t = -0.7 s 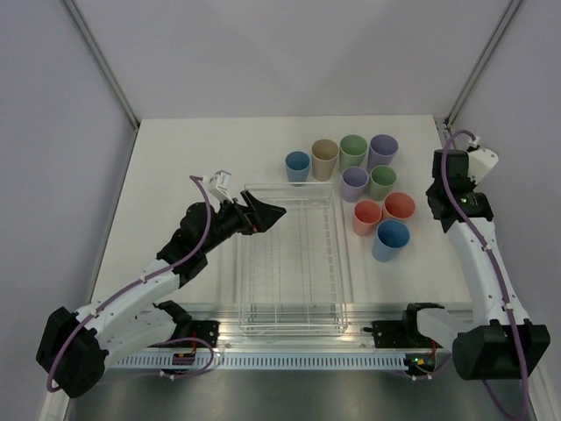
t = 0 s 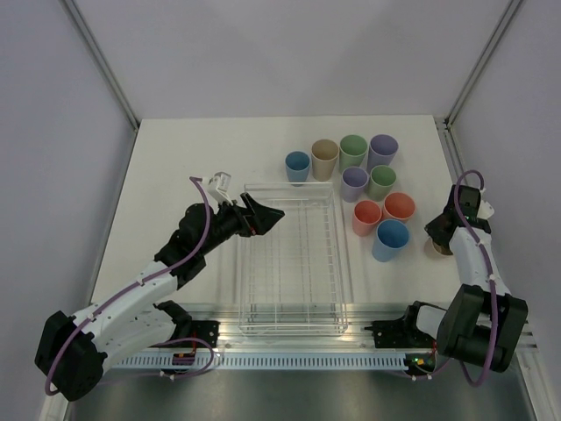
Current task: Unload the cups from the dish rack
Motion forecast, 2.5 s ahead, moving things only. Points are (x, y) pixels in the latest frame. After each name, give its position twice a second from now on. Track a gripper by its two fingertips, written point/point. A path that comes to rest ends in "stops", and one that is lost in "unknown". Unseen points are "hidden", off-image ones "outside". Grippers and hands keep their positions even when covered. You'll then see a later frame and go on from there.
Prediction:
small beige cup: (441, 243) (432, 231) stops
robot's left gripper: (264, 212)/(282, 212) (264, 213)/(283, 213) (265, 213)/(284, 213) (265, 214)/(284, 213) (256, 208)/(276, 213) (242, 210)/(262, 219)
robot's right gripper: (432, 235)/(432, 236) (421, 223)/(423, 226) (421, 215)/(427, 222) (427, 182)/(444, 200) (378, 172)/(395, 177) (326, 194)/(343, 186)

